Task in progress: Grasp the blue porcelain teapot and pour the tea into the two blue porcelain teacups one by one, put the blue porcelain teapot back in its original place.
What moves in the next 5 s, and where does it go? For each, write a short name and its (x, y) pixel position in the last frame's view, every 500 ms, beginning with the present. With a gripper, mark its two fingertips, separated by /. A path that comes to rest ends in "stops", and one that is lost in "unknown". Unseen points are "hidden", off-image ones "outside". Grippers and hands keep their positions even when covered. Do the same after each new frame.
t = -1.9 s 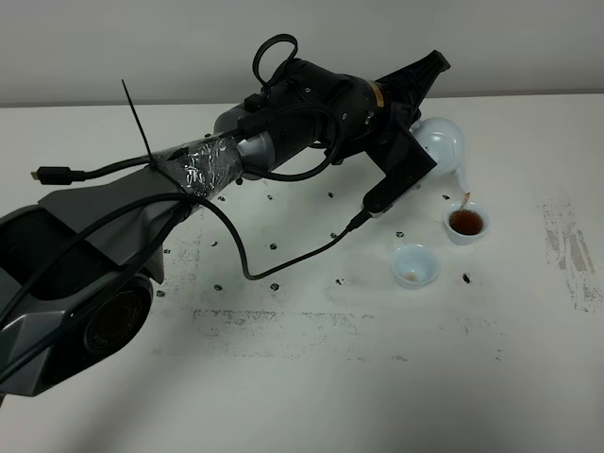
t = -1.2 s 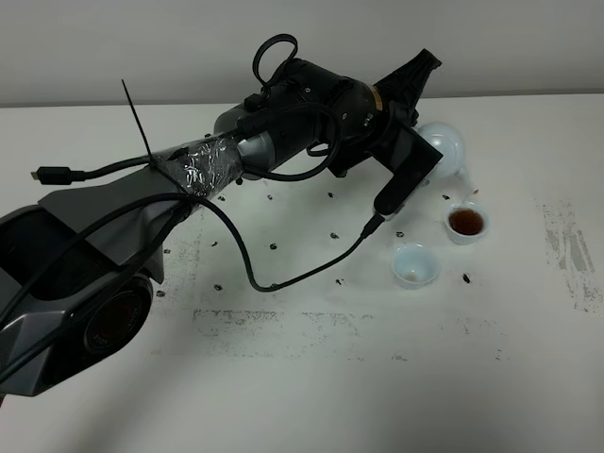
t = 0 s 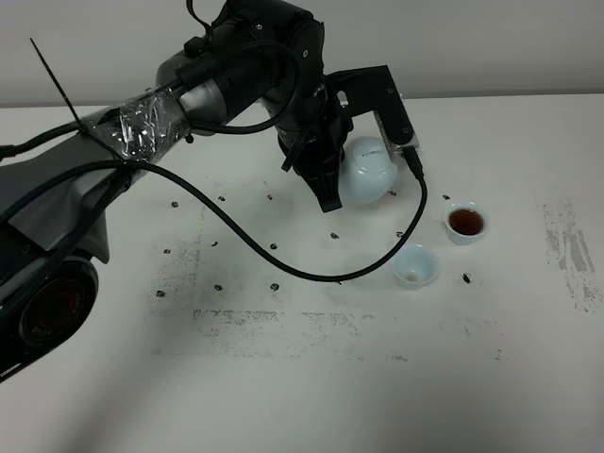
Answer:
pale blue porcelain teapot: (365, 171) (354, 178) (343, 186) (317, 214) (298, 236) (300, 233) (311, 216) (330, 206) (348, 204) (361, 206) (365, 210)
black robot gripper: (330, 168)/(336, 178) (321, 177)/(327, 187) (311, 186)/(318, 195) (284, 209)/(288, 219) (263, 226)/(265, 237) (265, 222)/(267, 232) (276, 201)/(276, 212) (296, 187)/(294, 197) (317, 181)/(313, 191) (333, 180)/(327, 189) (340, 183)/(333, 191)

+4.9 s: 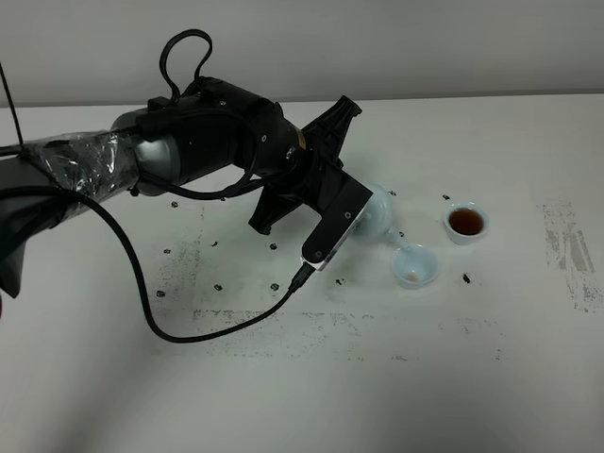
pale blue porcelain teapot: (364, 212) (367, 202) (371, 197) (378, 199) (383, 197) (384, 196) (386, 196) (385, 195) (387, 190) stops
black robot gripper: (339, 185)/(332, 193) (343, 176)/(336, 184) (349, 171)/(342, 179) (358, 172)/(351, 180) (365, 171)/(357, 178) (366, 169)/(358, 177) (369, 170)/(361, 177) (369, 168)/(362, 176) (372, 164)/(363, 171) stops

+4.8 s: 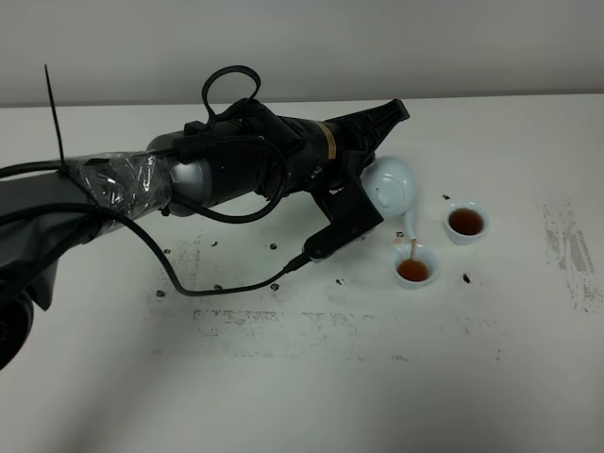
pale blue porcelain teapot: (387, 187) (387, 187) (387, 187) (387, 187) (387, 187) (389, 191) (390, 192) (379, 174) (368, 155) (357, 190) (355, 210)
black robot gripper: (373, 160)/(364, 167) (373, 160)/(364, 167) (373, 160)/(364, 167) (373, 160)/(364, 167) (373, 160)/(364, 167) (373, 164)/(365, 172) (371, 169)/(364, 176) (352, 167)/(353, 175) (334, 165)/(342, 175) (327, 201)/(334, 209) (327, 221)/(334, 228)

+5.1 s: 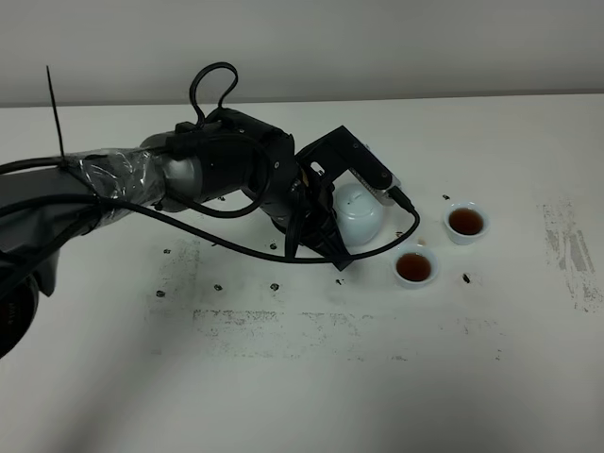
pale blue porcelain teapot: (355, 214) (332, 179) (248, 147) (254, 163) (259, 175) stops
black robot gripper: (327, 226)/(334, 233) (300, 192)/(309, 200) (219, 164)/(227, 172) (227, 180)/(236, 187) (234, 193)/(242, 200) (236, 198)/(245, 204) (236, 197)/(245, 203) (230, 196)/(245, 206) (196, 186)/(227, 204) (151, 167)/(192, 188) outside

